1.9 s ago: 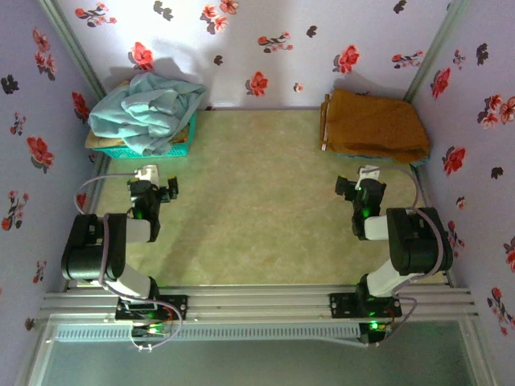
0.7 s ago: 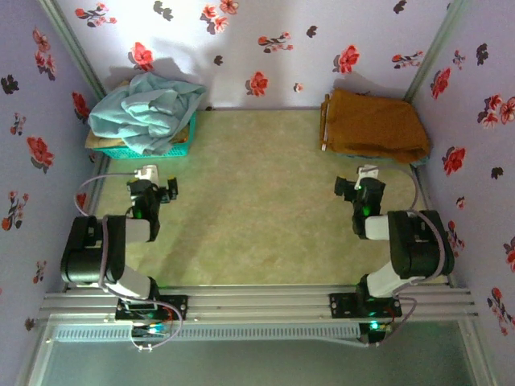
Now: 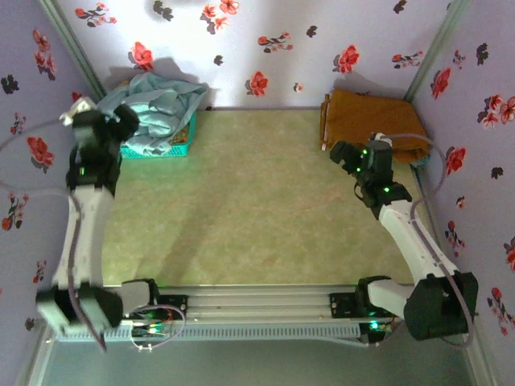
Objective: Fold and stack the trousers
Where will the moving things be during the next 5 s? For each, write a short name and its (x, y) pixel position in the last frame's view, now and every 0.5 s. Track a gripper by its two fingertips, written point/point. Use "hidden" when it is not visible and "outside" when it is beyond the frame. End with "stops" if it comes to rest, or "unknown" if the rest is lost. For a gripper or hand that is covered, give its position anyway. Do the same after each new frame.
light blue trousers: (146, 113) (146, 113) (146, 111) (197, 129) (232, 158) (236, 187) (237, 199) stops
robot's left gripper: (101, 131)/(123, 111) (140, 140)/(167, 131) (156, 132)/(156, 132) (186, 95)/(186, 95) (262, 121)/(263, 121) (160, 185)/(179, 180) (159, 200)/(183, 186) (202, 210)/(222, 209) (191, 203)/(191, 203) (205, 205)/(230, 203) (228, 212)/(234, 213)
robot's right gripper: (340, 147)/(364, 162) (328, 154)/(351, 168) (327, 154)/(349, 167) (327, 152)/(349, 166) (343, 154)/(364, 171) (342, 153)/(361, 172) (311, 169)/(332, 182) (281, 207)/(299, 210) (298, 202)/(299, 202) (344, 190)/(345, 190) (350, 193)/(351, 193)

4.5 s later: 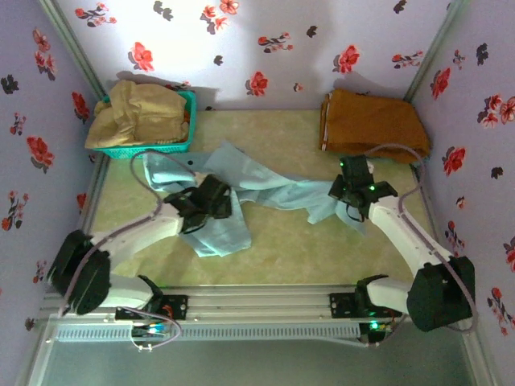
light blue trousers: (239, 197) (237, 199) (236, 201) (236, 205) (239, 211) (241, 216) (246, 216) (252, 217) (263, 216) (273, 220) (259, 220)
robot's left gripper: (203, 205)/(225, 203) (227, 213)/(236, 214) (173, 196)/(174, 195) (150, 210)/(154, 208) (117, 225)/(135, 209) (134, 195)/(159, 180) (129, 195)/(146, 179) (148, 182)/(148, 181) (142, 179)/(143, 179) (147, 204)/(147, 204) (127, 198)/(127, 197)
robot's right gripper: (342, 189)/(343, 190) (350, 193)/(351, 193) (349, 191)/(350, 191) (376, 184)/(377, 185) (379, 188)/(389, 199) (280, 171)/(299, 173) (259, 178)/(276, 176) (275, 183)/(278, 183) (302, 169)/(302, 169) (305, 169)/(319, 172) (302, 202)/(321, 204)

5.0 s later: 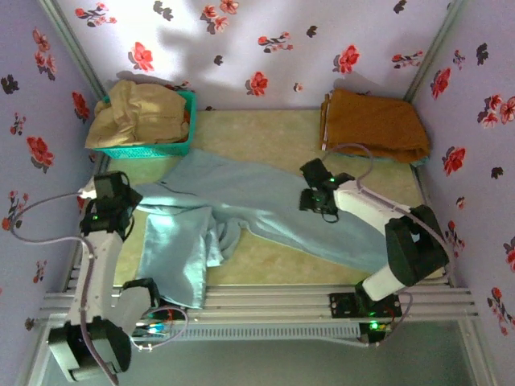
light blue trousers: (259, 220) (230, 212) (218, 210) (215, 210) (209, 210) (206, 210) (207, 210) (207, 210) (210, 210) (220, 208) (230, 207)
robot's left gripper: (124, 198)/(125, 198) (106, 208)/(106, 207) (95, 213)/(95, 213) (99, 209)/(99, 208) (101, 207)/(101, 207) (106, 204)/(106, 204) (108, 204)/(108, 204) (108, 204)/(108, 204) (108, 204)/(108, 204) (109, 203)/(109, 203) (109, 214)/(116, 191)
robot's right gripper: (306, 204)/(325, 207) (297, 193)/(309, 196) (280, 179)/(297, 182) (338, 194)/(350, 203) (322, 182)/(324, 182) (269, 184)/(284, 183) (317, 184)/(332, 196) (320, 188)/(322, 190) (331, 184)/(331, 185) (391, 187)/(392, 188) (355, 176)/(370, 190)

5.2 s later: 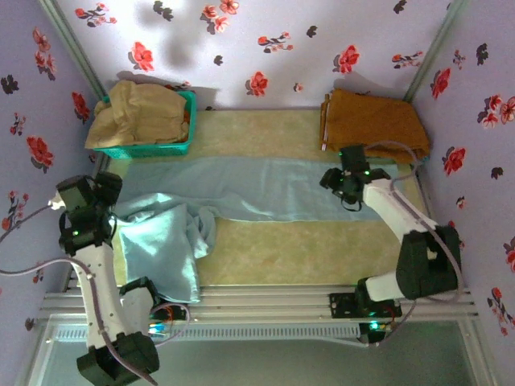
light blue trousers: (234, 207) (235, 206) (235, 206) (235, 206) (235, 206) (237, 206) (247, 207) (253, 206) stops
robot's left gripper: (101, 206)/(110, 180) (154, 196)/(166, 182) (140, 195)/(156, 176) (136, 197)/(150, 177) (134, 199)/(149, 178) (132, 199)/(146, 178) (132, 197)/(146, 176) (136, 196)/(149, 176) (150, 219)/(164, 200) stops
robot's right gripper: (328, 183)/(342, 192) (313, 196)/(314, 196) (274, 184)/(286, 187) (199, 255)/(214, 252) (189, 266)/(203, 263) (197, 264)/(197, 264) (275, 207)/(276, 207) (335, 180)/(356, 182) (360, 216)/(374, 227) (342, 217)/(348, 223) (358, 205)/(359, 205)

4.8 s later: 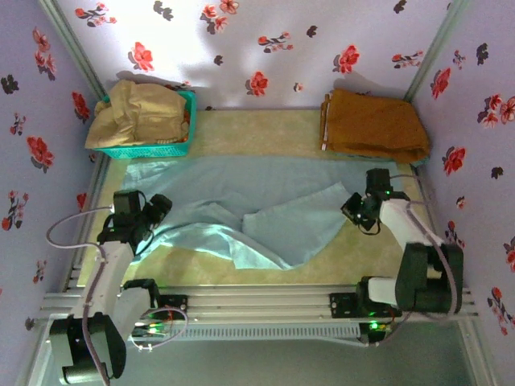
light blue trousers: (253, 206) (253, 206) (250, 205) (251, 205) (259, 211) (264, 215) (264, 215) (264, 214) (257, 205) stops
robot's left gripper: (152, 222)/(165, 203) (147, 217)/(161, 197) (142, 218)/(156, 198) (139, 211)/(152, 191) (145, 215)/(158, 195) (181, 220)/(196, 207) (198, 242)/(216, 232) (195, 236)/(212, 226) (193, 231)/(212, 221) (193, 227)/(212, 218) (199, 224)/(217, 215)
robot's right gripper: (347, 215)/(347, 215) (389, 194)/(390, 194) (370, 177)/(370, 177) (380, 123)/(380, 124) (388, 175)/(405, 198) (359, 219)/(368, 229) (342, 251)/(352, 261) (344, 255)/(344, 255) (325, 199)/(333, 202) (353, 199)/(366, 207) (354, 237)/(359, 256)

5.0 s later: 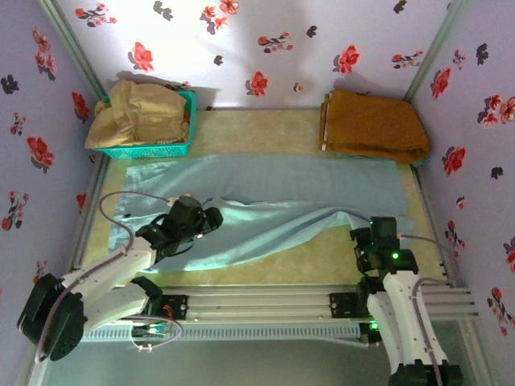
robot's left gripper: (199, 224)/(217, 215) (199, 223)/(217, 214) (198, 222)/(216, 213) (198, 224)/(215, 215) (200, 225)/(217, 215) (200, 225)/(218, 215) (200, 226)/(218, 216) (199, 227)/(217, 218) (204, 229)/(221, 222) (207, 232)/(226, 225) (209, 232)/(227, 225)
robot's right gripper: (354, 237)/(359, 256) (360, 230)/(362, 239) (386, 193)/(387, 196) (358, 226)/(362, 241) (360, 225)/(363, 241) (371, 217)/(374, 228) (372, 213)/(373, 215) (376, 196)/(377, 199) (362, 217)/(370, 231) (353, 216)/(361, 228) (356, 210)/(362, 222)

